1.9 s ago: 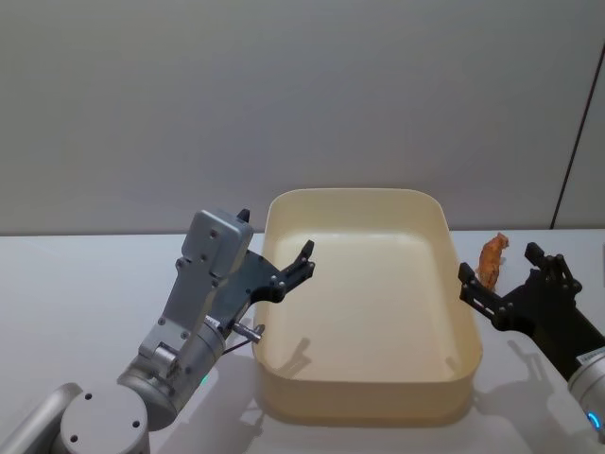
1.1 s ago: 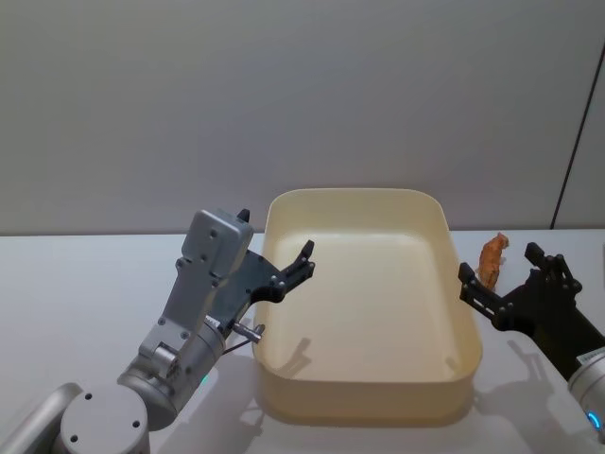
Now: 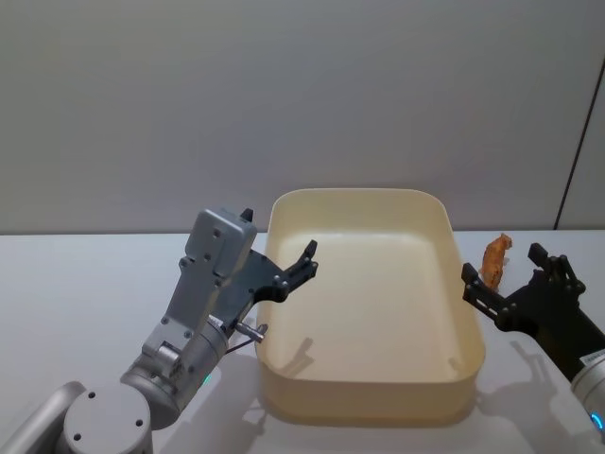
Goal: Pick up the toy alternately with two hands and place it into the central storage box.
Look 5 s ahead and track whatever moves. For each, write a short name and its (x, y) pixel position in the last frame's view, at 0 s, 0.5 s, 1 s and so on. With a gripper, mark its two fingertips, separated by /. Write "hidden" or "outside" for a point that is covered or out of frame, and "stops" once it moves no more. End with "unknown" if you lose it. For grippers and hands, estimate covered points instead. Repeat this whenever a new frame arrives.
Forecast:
black toy panther: (536, 300) (536, 300) (536, 300) (536, 300) (536, 300) (536, 300) (536, 300) (536, 300) (526, 294) (526, 288) (520, 256)
right gripper: (467, 265)/(534, 245) (463, 265)/(530, 245) (463, 265)/(530, 245) (465, 264)/(532, 243) (518, 258)/(588, 243) (530, 280)/(603, 263) (521, 297)/(588, 285) (504, 294)/(563, 285) (503, 289)/(543, 285) (508, 285)/(538, 280) (501, 259)/(531, 251)

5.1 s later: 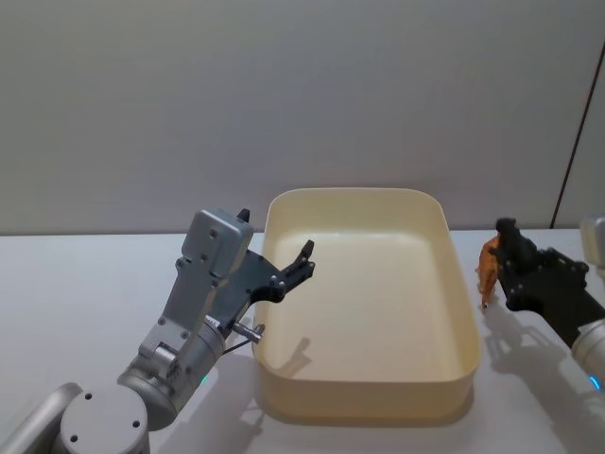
black toy panther: (518, 249) (458, 218) (406, 293) stops
right gripper: (499, 253)/(529, 244) (443, 227)/(472, 217) (396, 232)/(435, 214) (416, 225)/(474, 201) (476, 224)/(538, 204) (498, 247)/(562, 229) (495, 253)/(558, 237) (475, 257)/(535, 242) (466, 262)/(517, 248) (471, 260)/(501, 251) (485, 258)/(511, 251)

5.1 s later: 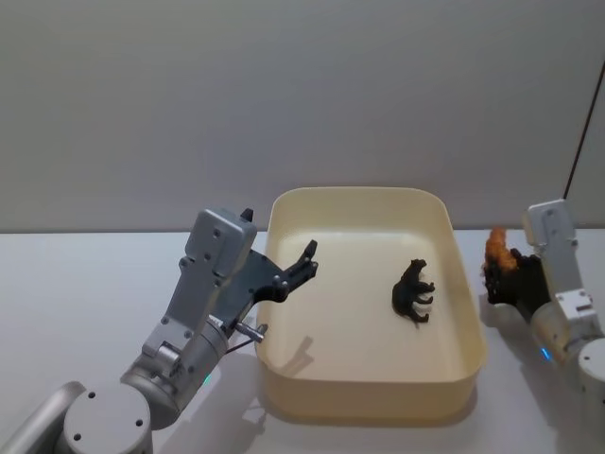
orange toy tiger: (501, 258) (513, 220) (465, 197) (402, 249) (378, 286) stops
left gripper: (250, 210)/(315, 242) (250, 210)/(315, 242) (247, 211)/(312, 242) (246, 211)/(311, 242) (243, 210)/(309, 241) (238, 209)/(305, 238) (233, 208)/(300, 235) (213, 220)/(281, 240) (191, 236)/(258, 247) (185, 250)/(244, 257) (190, 264)/(236, 269)
right gripper: (488, 258)/(514, 251) (503, 223)/(528, 214) (457, 202)/(481, 193) (393, 201)/(427, 186) (390, 198)/(436, 180) (424, 190)/(478, 172) (458, 182)/(519, 164) (468, 180)/(531, 162) stops

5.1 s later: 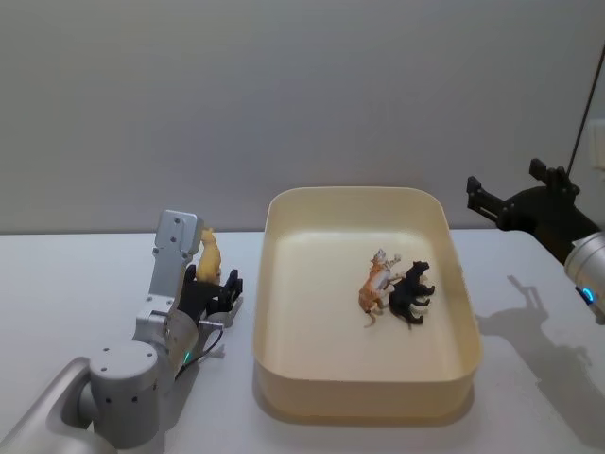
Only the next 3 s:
yellow toy lioness: (209, 260) (211, 259) (205, 244) (207, 208) (234, 200) (269, 240) (303, 280)
left gripper: (191, 267)/(234, 271) (199, 270)/(224, 272) (193, 257)/(219, 258) (195, 220)/(221, 223) (226, 195)/(257, 204) (275, 195)/(312, 214) (323, 195)/(367, 224)

